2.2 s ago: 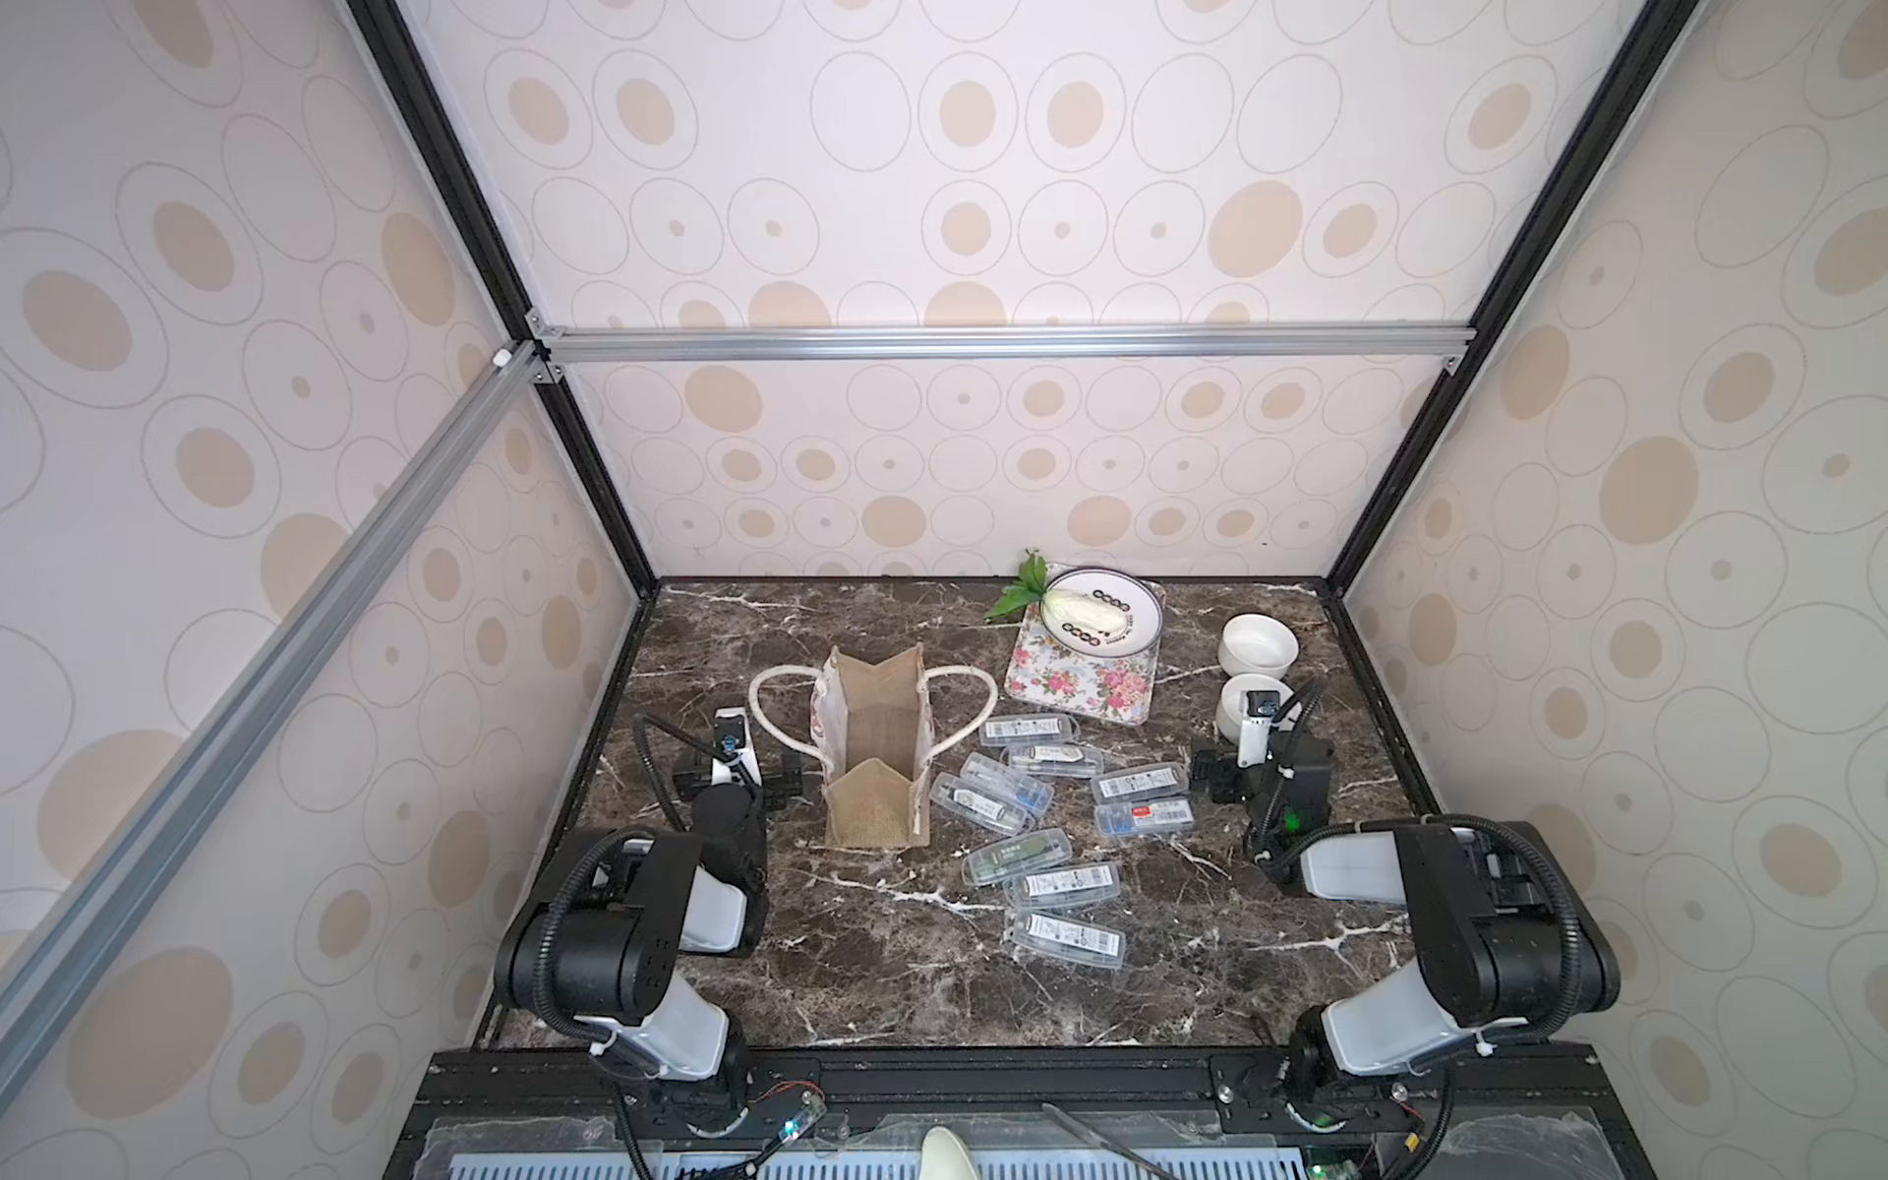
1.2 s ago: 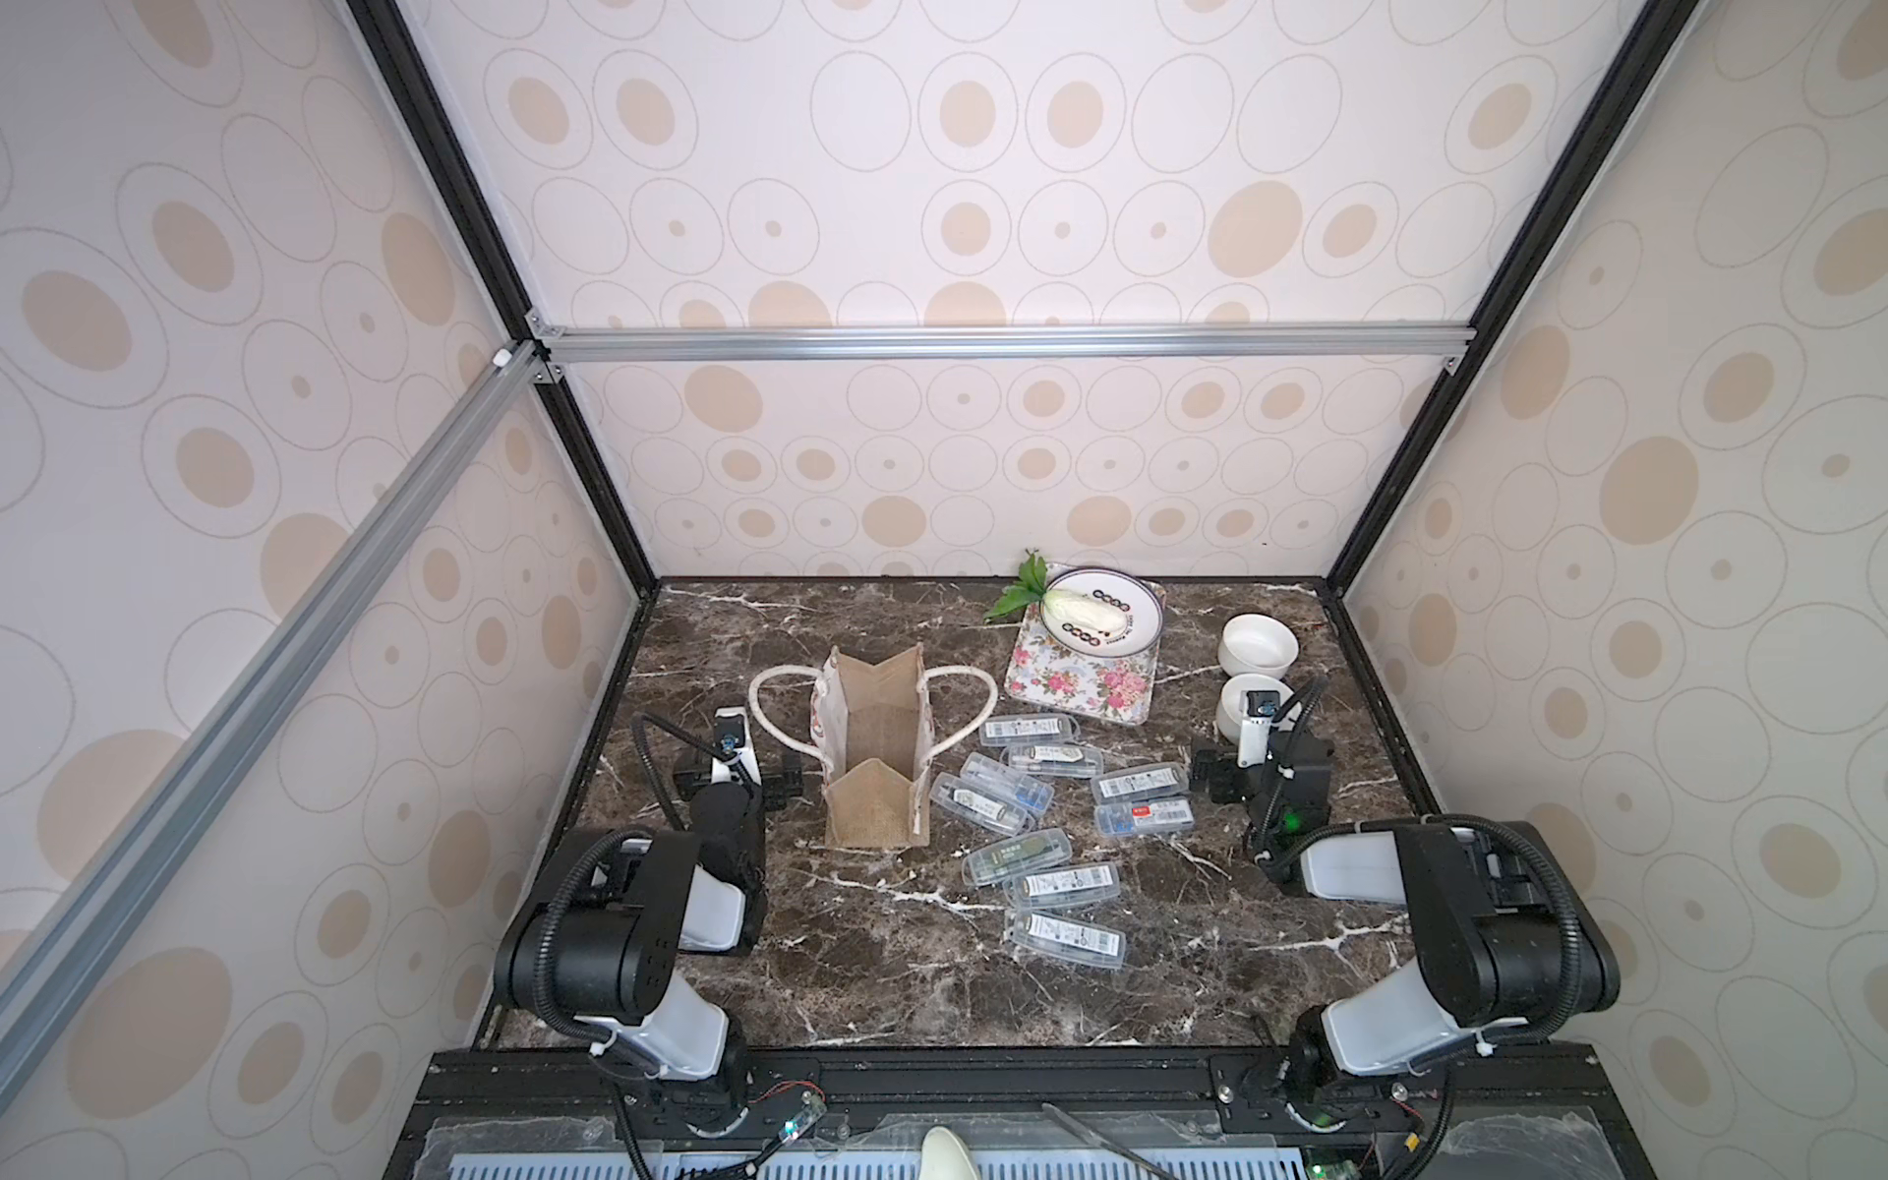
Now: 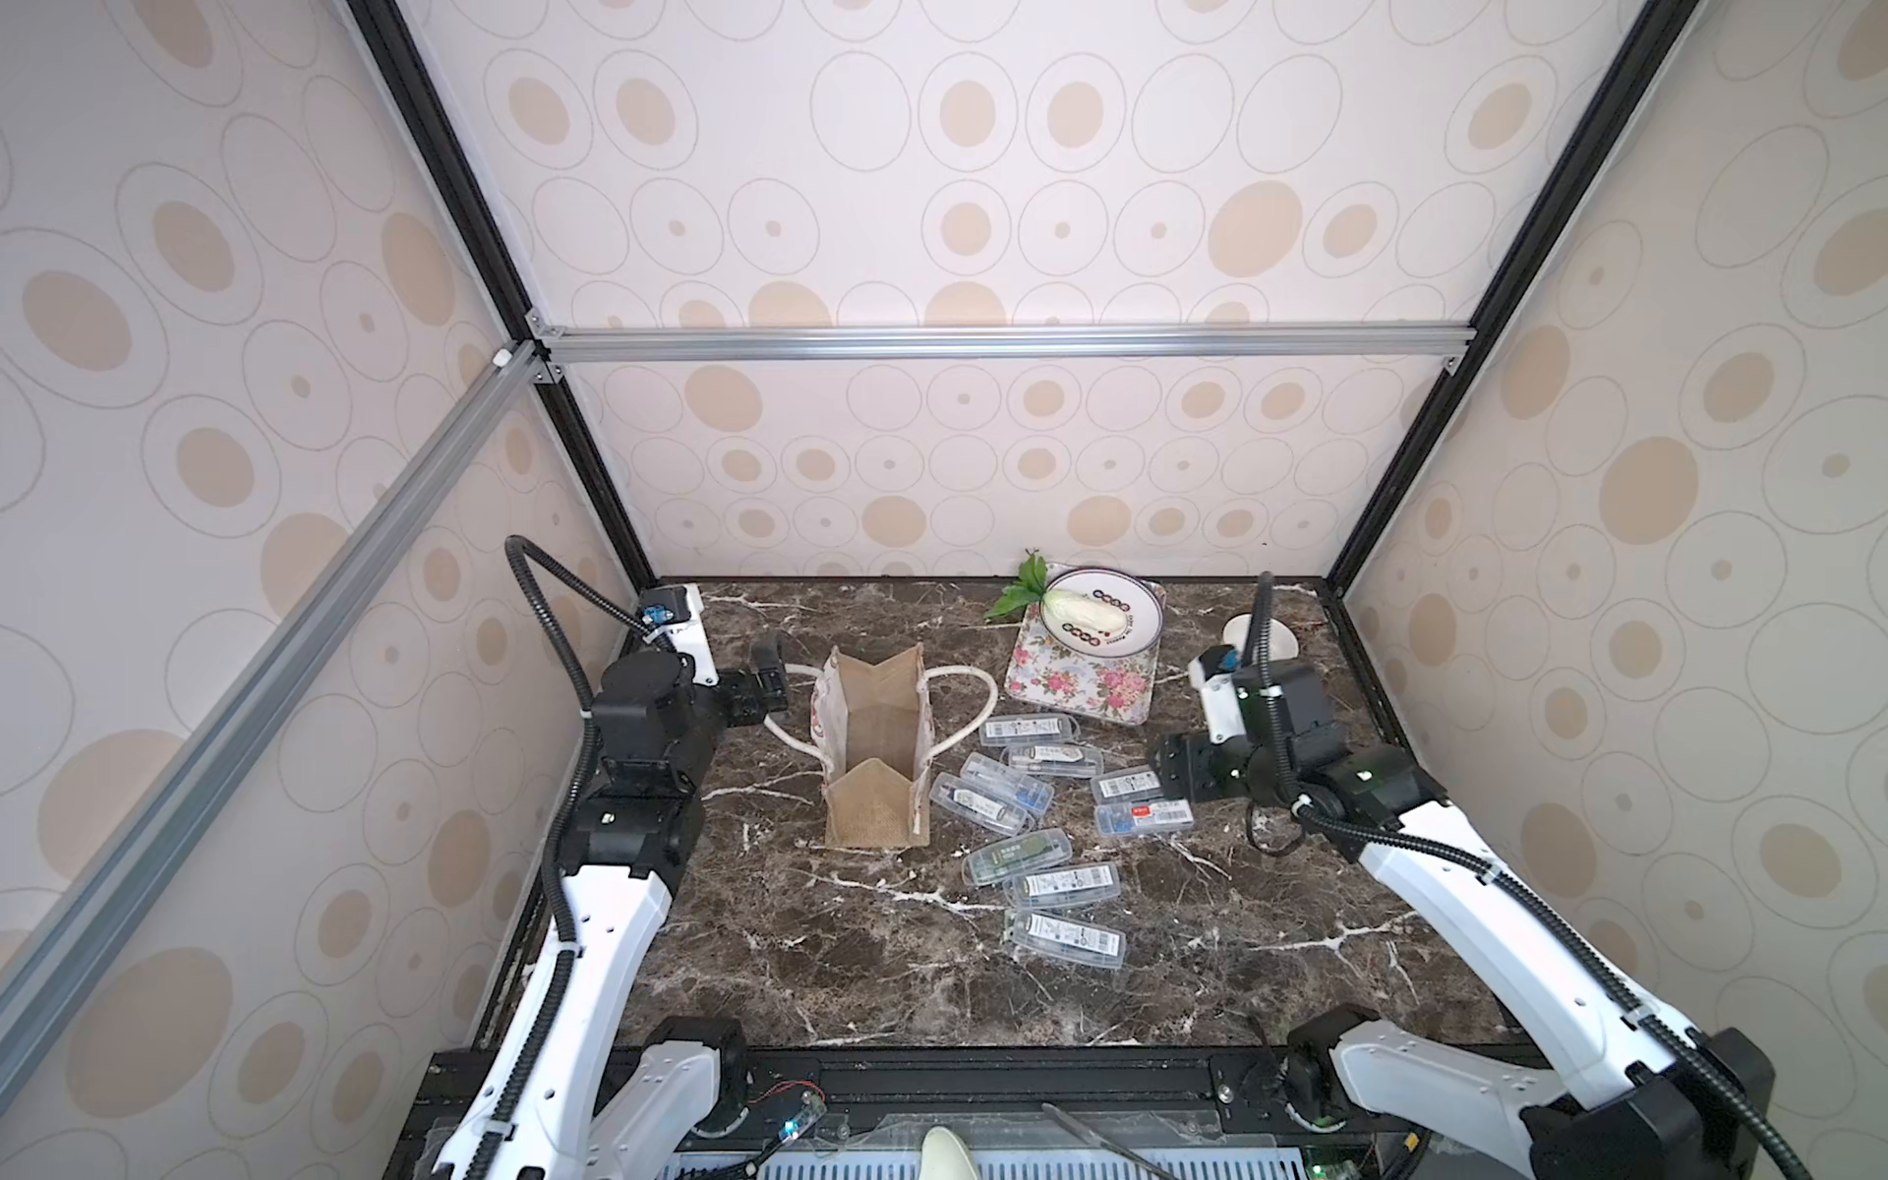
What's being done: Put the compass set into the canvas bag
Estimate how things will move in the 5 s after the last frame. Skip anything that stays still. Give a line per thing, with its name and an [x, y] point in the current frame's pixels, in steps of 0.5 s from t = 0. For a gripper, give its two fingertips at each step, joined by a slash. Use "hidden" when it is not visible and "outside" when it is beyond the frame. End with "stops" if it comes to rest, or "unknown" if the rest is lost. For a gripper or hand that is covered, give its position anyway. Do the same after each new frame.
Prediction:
clear compass case with white label: [1074, 941] [1074, 941] [1074, 941] [1074, 941] [1074, 941] [1070, 937] [1066, 935] [1062, 935] [1030, 836] [997, 737] [947, 737]
left gripper: [670, 658]/[776, 646] [737, 649]/[794, 643] [742, 650]/[797, 643] [747, 651]/[801, 643] [752, 652]/[805, 643] [749, 650]/[802, 641] [746, 649]/[799, 640] [746, 649]/[799, 640] [751, 653]/[802, 646] [755, 658]/[805, 652] [754, 681]/[799, 672]
right gripper: [1162, 743]/[1248, 717] [1068, 864]/[1097, 808] [1069, 896]/[1093, 843] [1070, 927]/[1088, 877] [1071, 959]/[1083, 912] [1069, 955]/[1079, 913] [1067, 953]/[1076, 915] [1065, 953]/[1074, 917] [1030, 860]/[1046, 826] [994, 767]/[1018, 735] [939, 760]/[964, 732]

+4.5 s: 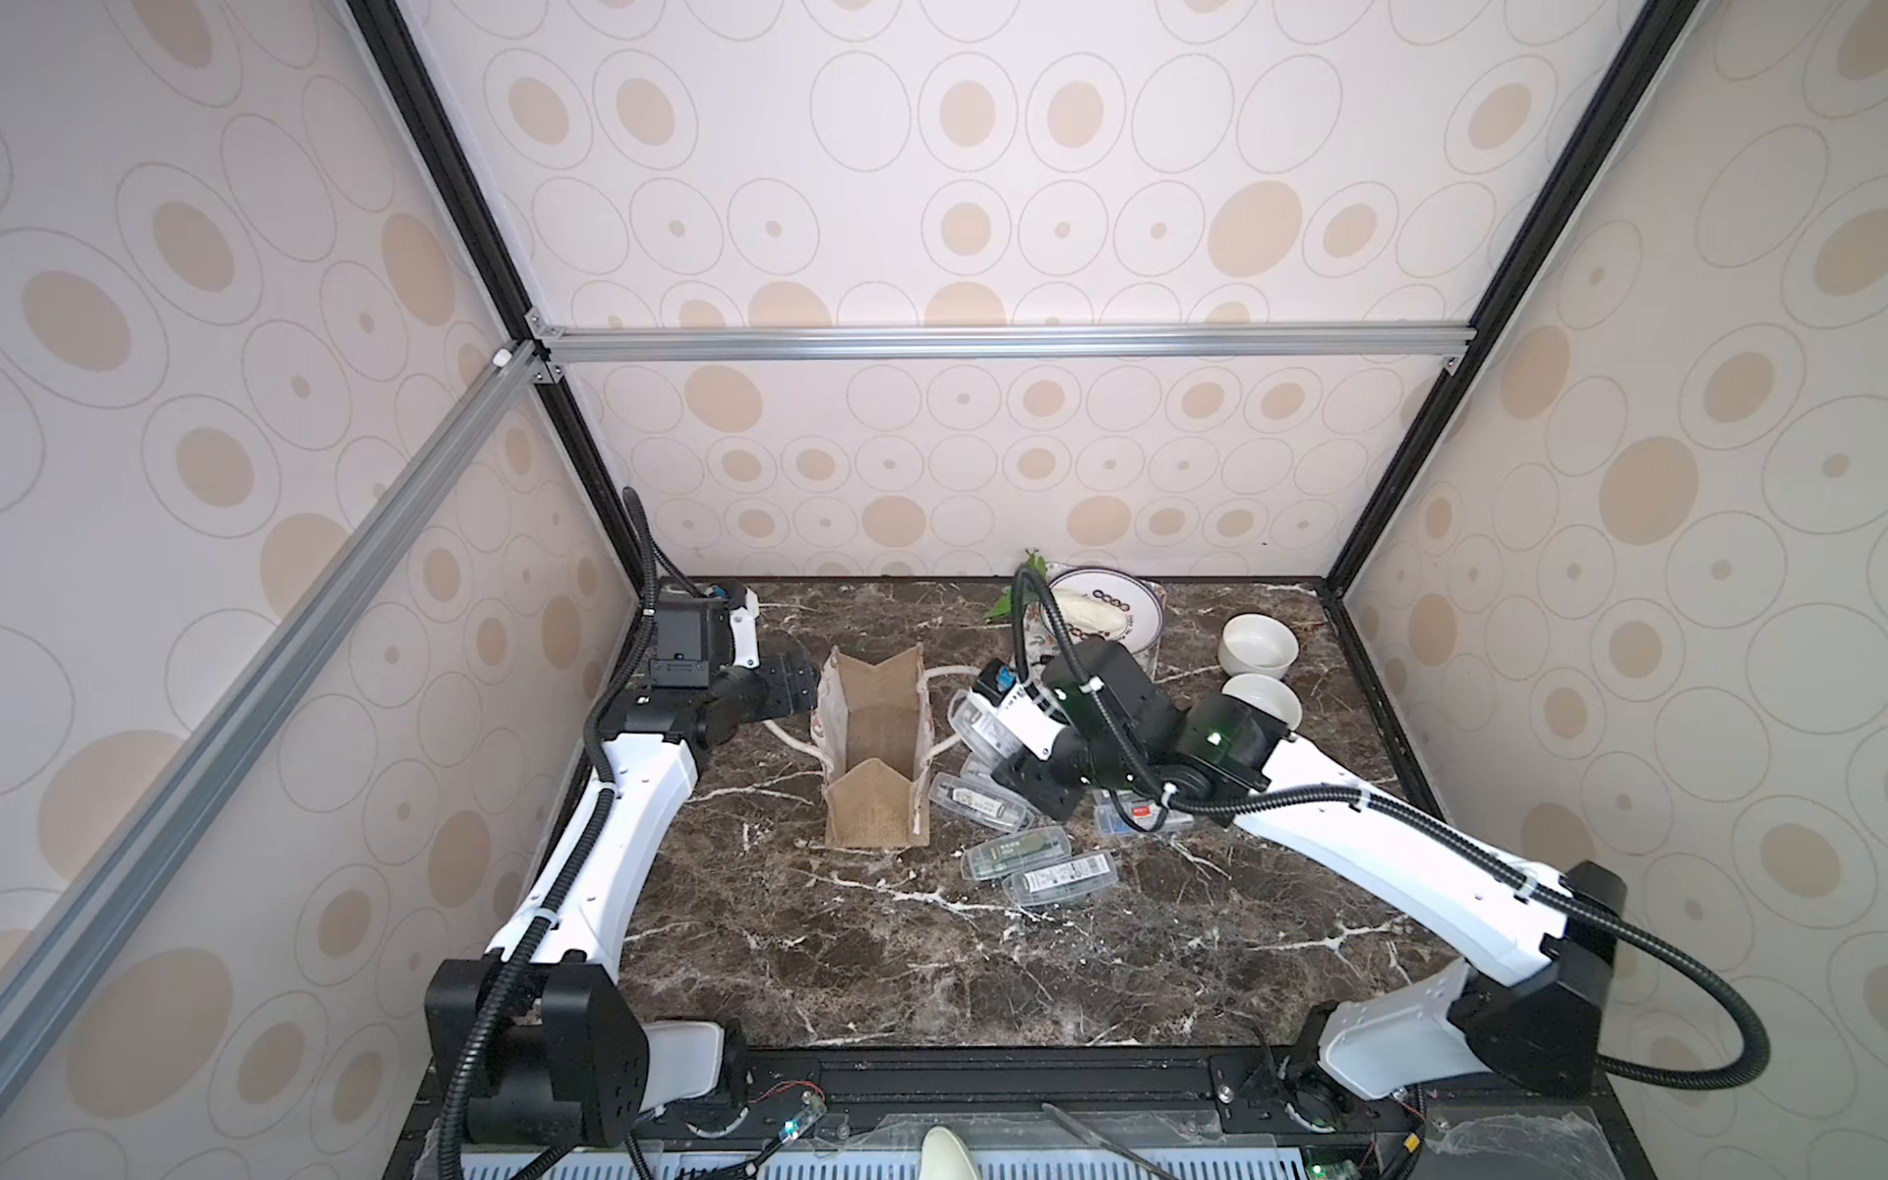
clear compass case with white label: [997, 737] [947, 737] [898, 737] [876, 756] [866, 766] stops
left gripper: [755, 658]/[805, 652] [754, 681]/[799, 672] [752, 703]/[792, 692] [752, 708]/[791, 696] [752, 696]/[791, 684] [744, 666]/[787, 653] [734, 648]/[781, 634] [729, 654]/[776, 641] stops
right gripper: [994, 767]/[1018, 735] [939, 760]/[964, 732] [884, 754]/[911, 729] [866, 769]/[893, 745] [857, 745]/[893, 716] [982, 808]/[1008, 772] [1071, 874]/[1085, 833] [1057, 895]/[1066, 853] [1060, 905]/[1067, 860] stops

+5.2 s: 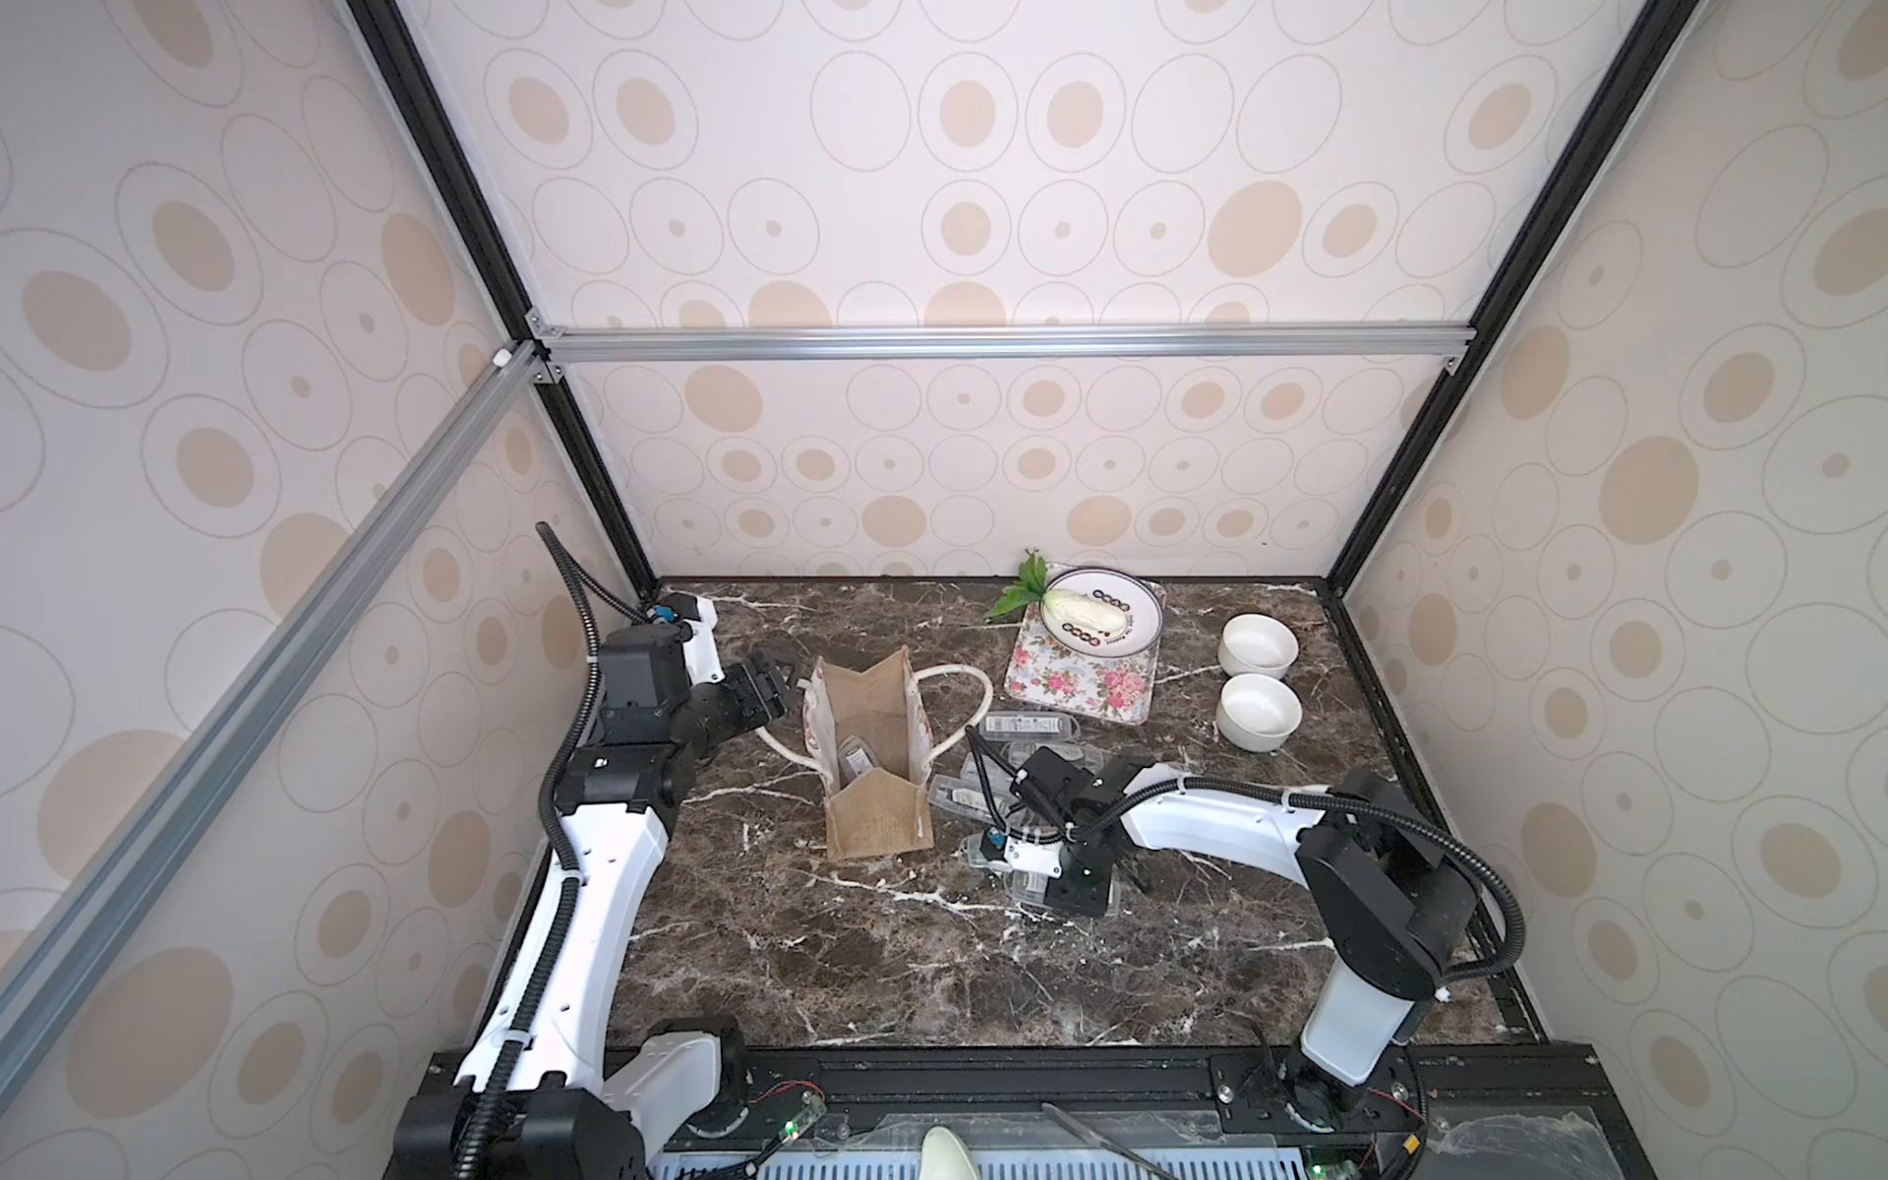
clear compass case with white label: [1065, 891] [1064, 858] [1060, 741] [932, 670] [860, 700] [865, 733] [877, 753] stops
left gripper: [729, 667]/[776, 655] [719, 668]/[767, 659] [688, 674]/[735, 663] [677, 699]/[724, 687] [676, 705]/[723, 693] [676, 705]/[723, 693] [676, 702]/[724, 691] [679, 689]/[729, 678] [687, 681]/[737, 669] [700, 680]/[749, 668] [714, 679]/[762, 667]
right gripper: [1056, 909]/[1065, 873] [1061, 881]/[1072, 844] [1054, 771]/[1078, 741] [926, 700]/[953, 673] [854, 723]/[880, 696] [854, 750]/[880, 725] [863, 761]/[895, 732] [871, 734]/[904, 702] [901, 737]/[930, 703] [963, 787]/[985, 749] [1026, 837]/[1039, 796]

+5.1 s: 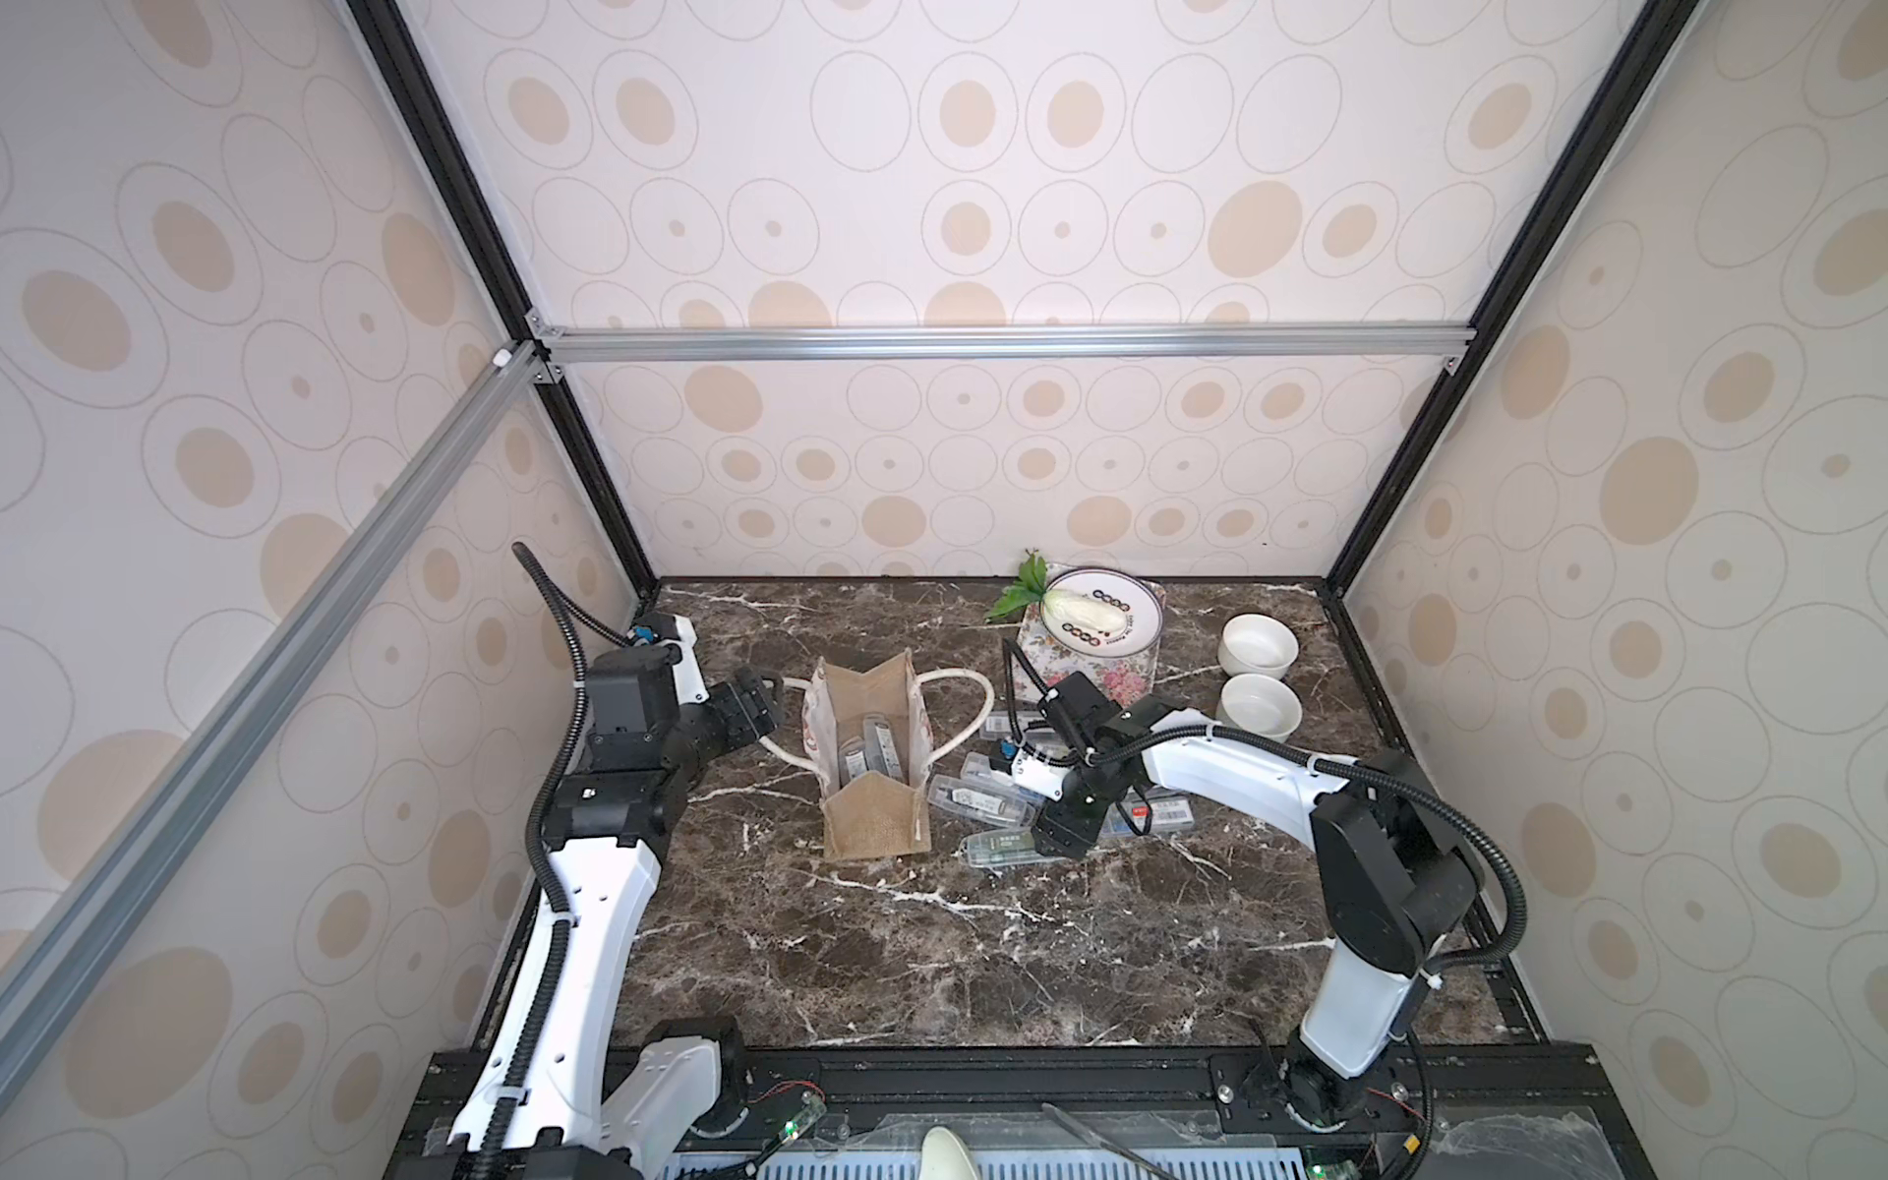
greenish clear compass case: [1015, 847] [1014, 848] [1012, 849] [1012, 847] [1035, 858] [1080, 788] [991, 693] [858, 699] [864, 720] [867, 737] [873, 749]
right gripper: [1038, 847]/[1050, 805] [1022, 866]/[1034, 824] [1019, 872]/[1031, 830] [1015, 867]/[1027, 832] [1041, 879]/[1053, 844] [1089, 817]/[1106, 782] [997, 729]/[1018, 696] [861, 726]/[885, 699] [867, 746]/[891, 720] [864, 758]/[888, 735] [858, 767]/[894, 740]

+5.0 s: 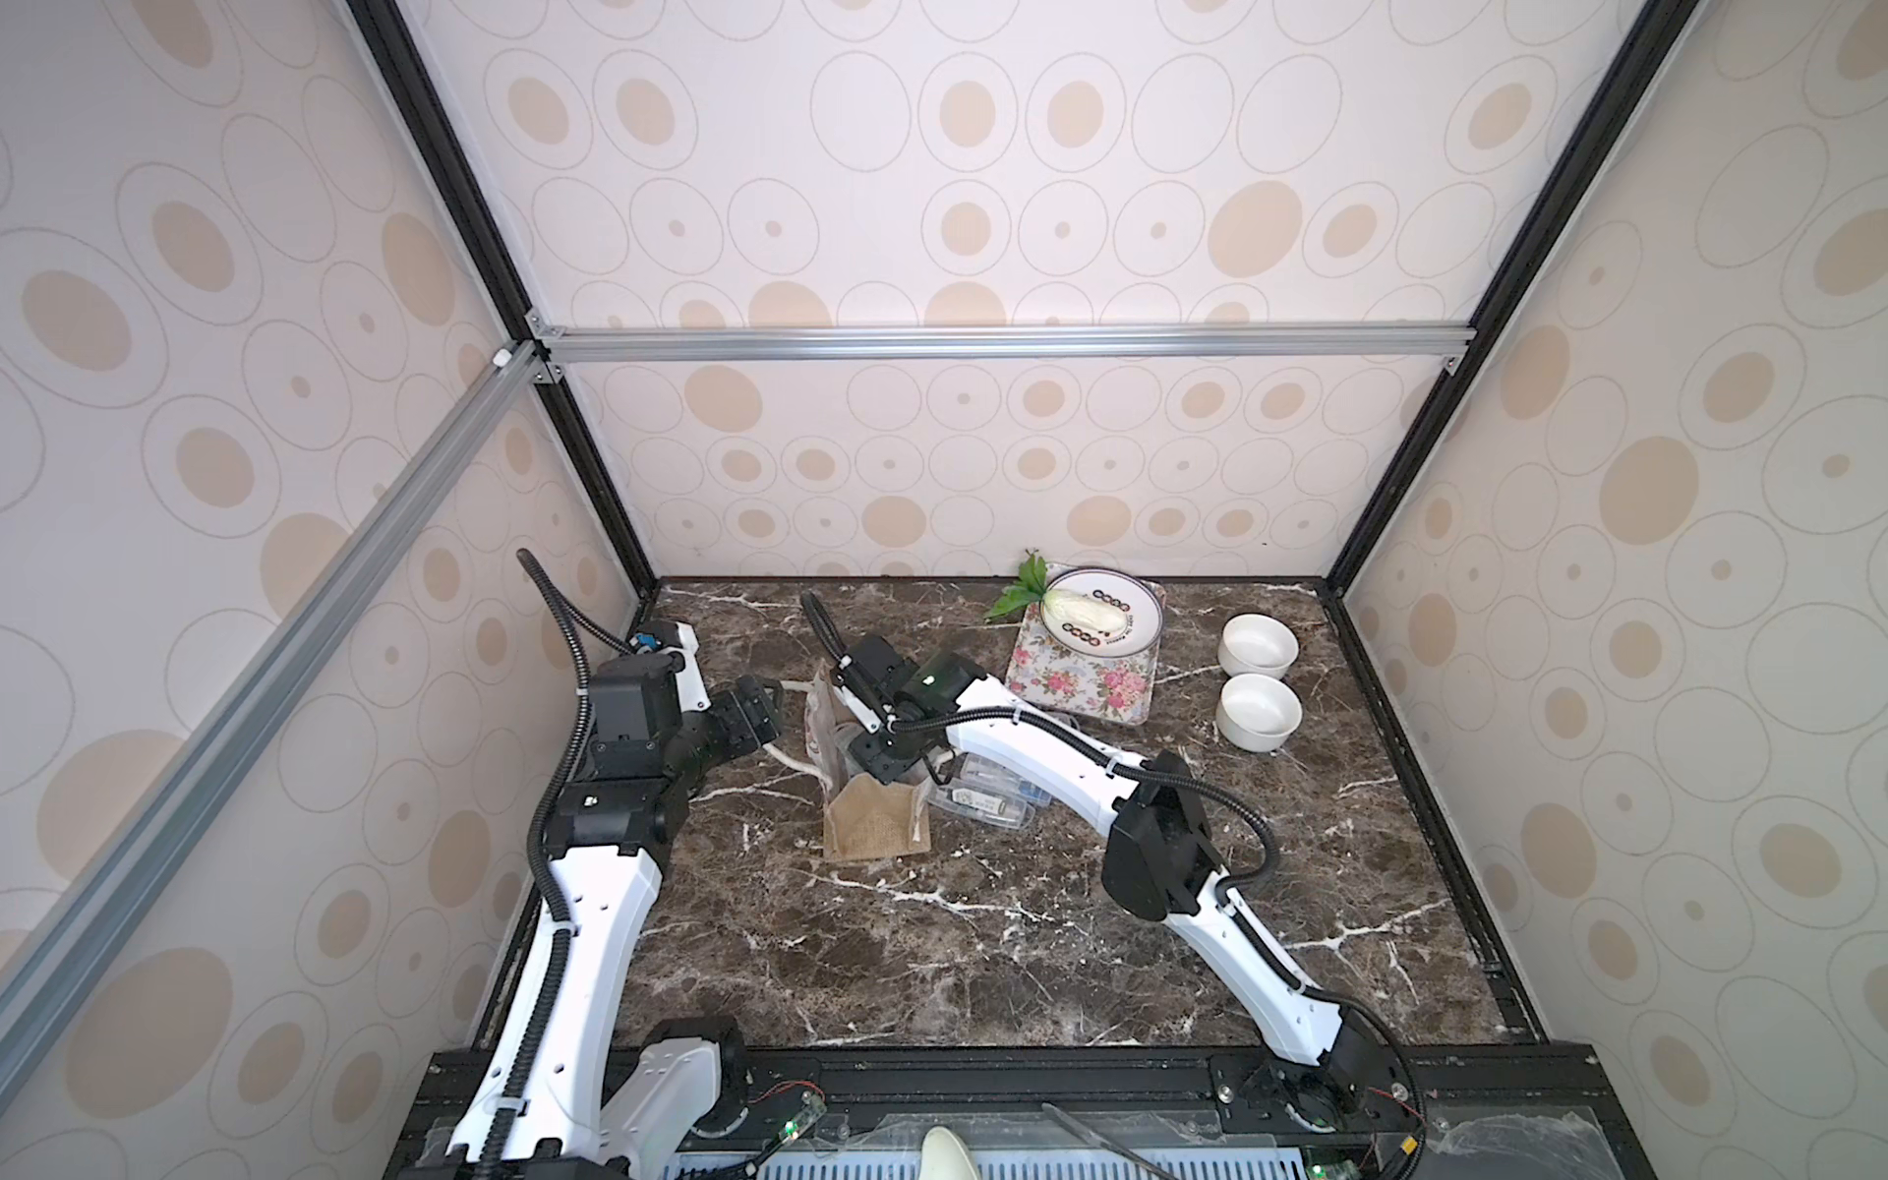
bluish compass case with red label: hidden [1145, 817] [1145, 817] [1145, 817] [1145, 817] [1145, 818] [1150, 826] [1154, 841] [1156, 851] [1159, 853] [1155, 812]
right gripper: [858, 767]/[894, 740] [861, 723]/[897, 690] [1053, 743]/[1080, 708] [1104, 793]/[1125, 755] [1099, 815]/[1116, 776] [1104, 818]/[1119, 779] [1110, 827]/[1127, 790] [1120, 844]/[1143, 811] [1126, 854]/[1154, 826] [1132, 853]/[1161, 829] [1130, 812]/[1160, 789]

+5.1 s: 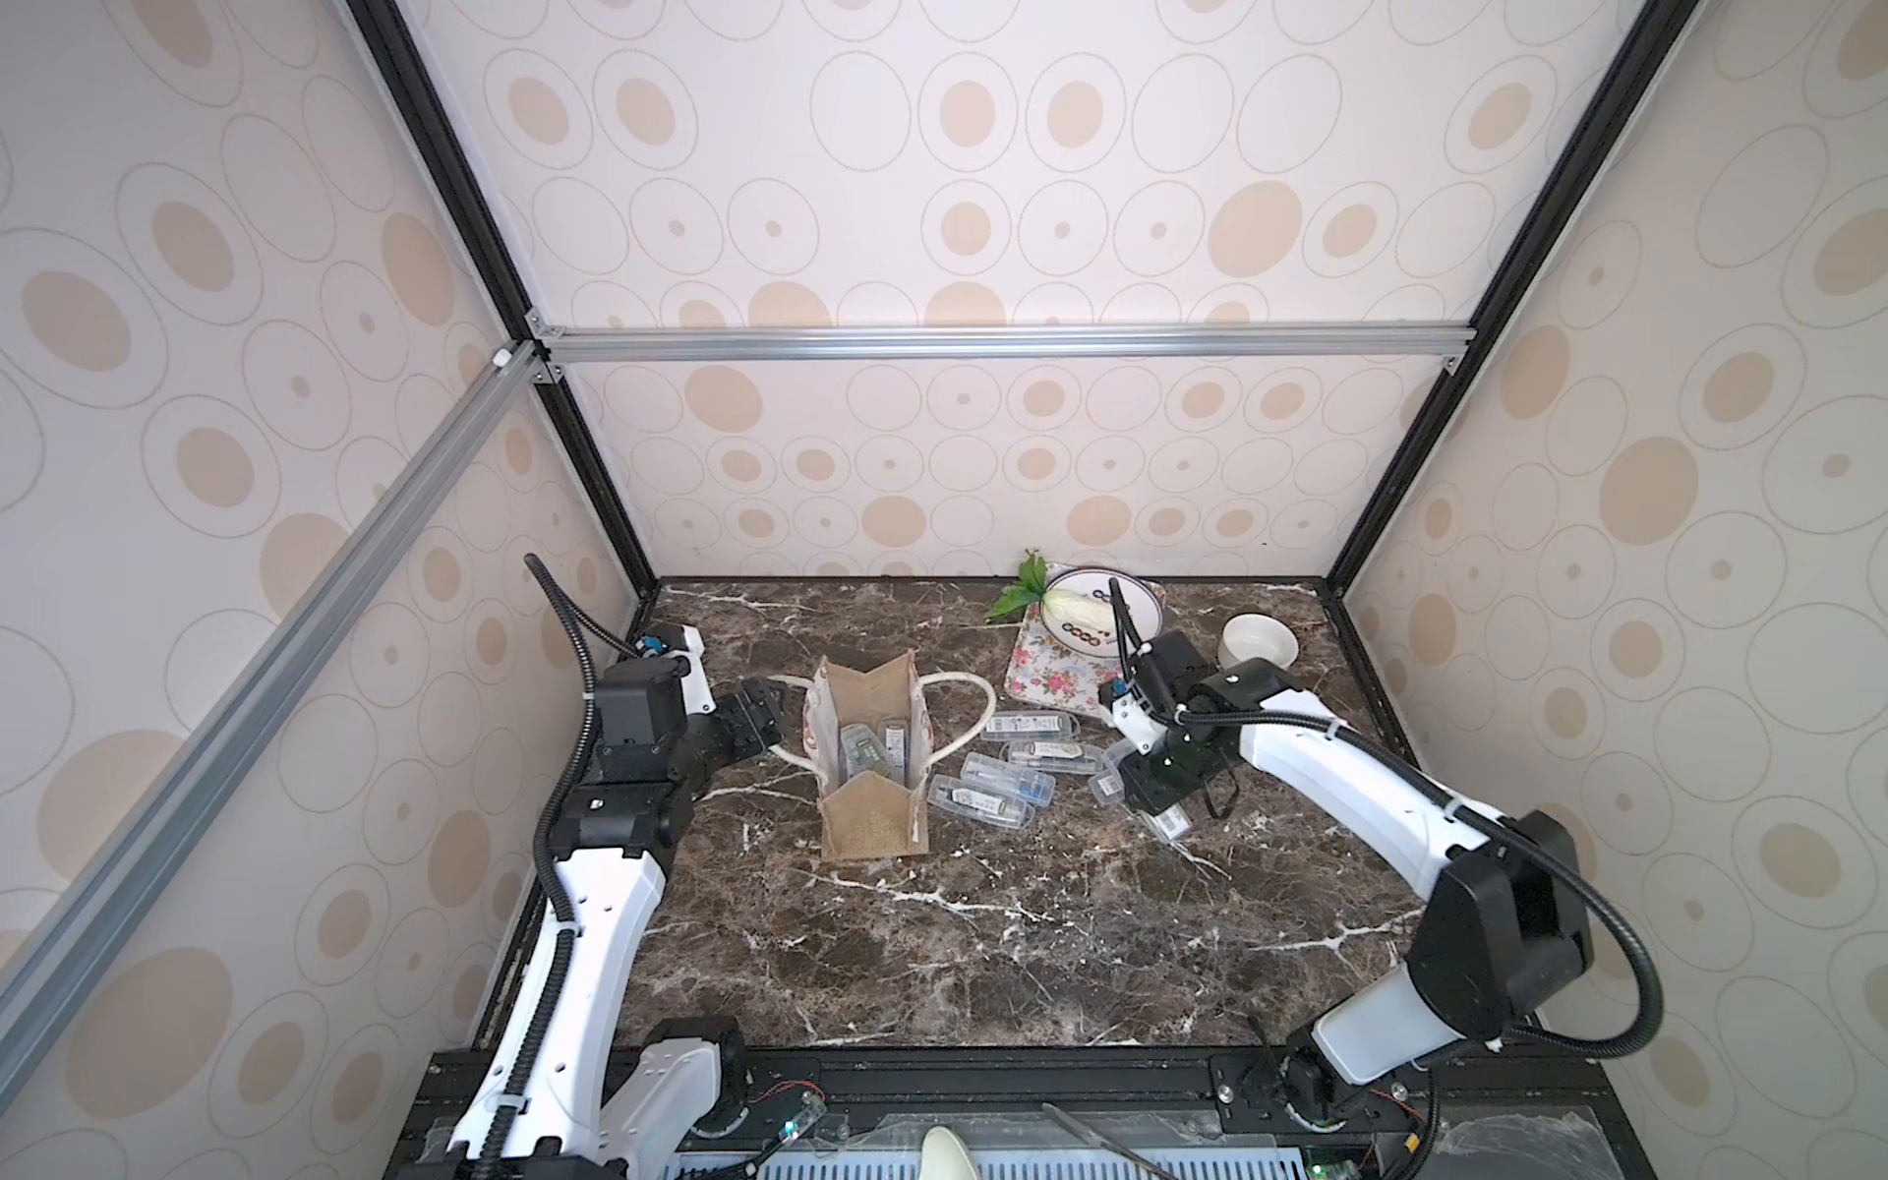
bluish compass case with red label: [1153, 802] [1001, 707] [886, 702] [861, 728] [861, 742] stops
right gripper: [1130, 802]/[1159, 779] [987, 726]/[1016, 701] [874, 722]/[902, 696] [848, 736]/[878, 709] [846, 734]/[880, 705] [844, 732]/[882, 702] [991, 740]/[1021, 708] [1099, 774]/[1121, 747] [1092, 764]/[1110, 749] [1106, 758]/[1121, 746] [1115, 764]/[1130, 752]

